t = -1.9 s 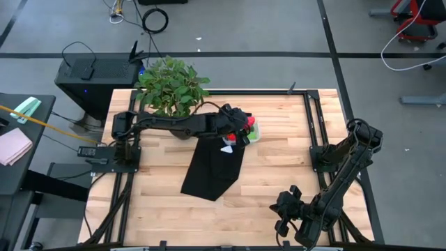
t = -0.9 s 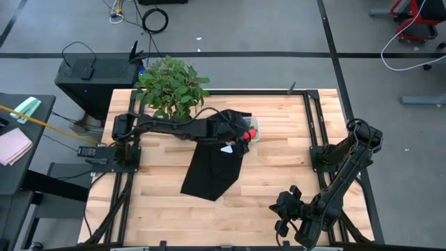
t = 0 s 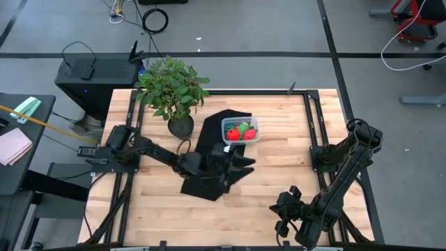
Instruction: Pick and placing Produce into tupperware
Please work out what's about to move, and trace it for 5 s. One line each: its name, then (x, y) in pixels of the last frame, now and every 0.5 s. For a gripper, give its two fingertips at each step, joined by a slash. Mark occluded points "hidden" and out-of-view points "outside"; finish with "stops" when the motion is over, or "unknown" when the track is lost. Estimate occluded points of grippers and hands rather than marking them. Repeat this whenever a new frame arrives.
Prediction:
robot's left gripper: (256, 162)/(254, 170) (225, 156)/(224, 160) (187, 151)/(186, 152) (178, 148)/(178, 148) (185, 138)/(185, 138) (185, 144)/(185, 144) (179, 141)/(179, 141) (169, 138)/(169, 138) (169, 140)/(169, 140) (172, 141)/(172, 141) (174, 145)/(174, 145)
robot's right gripper: (270, 208)/(270, 208) (270, 211)/(270, 210) (267, 208)/(267, 207) (265, 206)/(265, 205) (265, 207)/(265, 206) (265, 207)/(265, 207) (264, 206)/(264, 206) (264, 207)/(265, 207) (264, 207)/(264, 206) (261, 205)/(262, 204) (256, 189)/(256, 189)

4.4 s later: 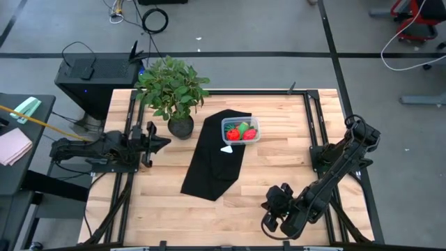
robot's right gripper: (262, 206)/(262, 205) (256, 193)/(256, 193) (280, 160)/(280, 160) (288, 158)/(288, 158) (289, 149)/(289, 149) (279, 141)/(279, 141) (288, 131)/(288, 131) (293, 131)/(293, 131) (293, 130)/(293, 130) (287, 133)/(287, 133) (283, 135)/(283, 135)

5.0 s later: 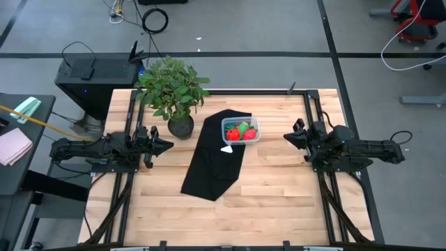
robot's right gripper: (283, 135)/(283, 135) (277, 142)/(277, 142) stops

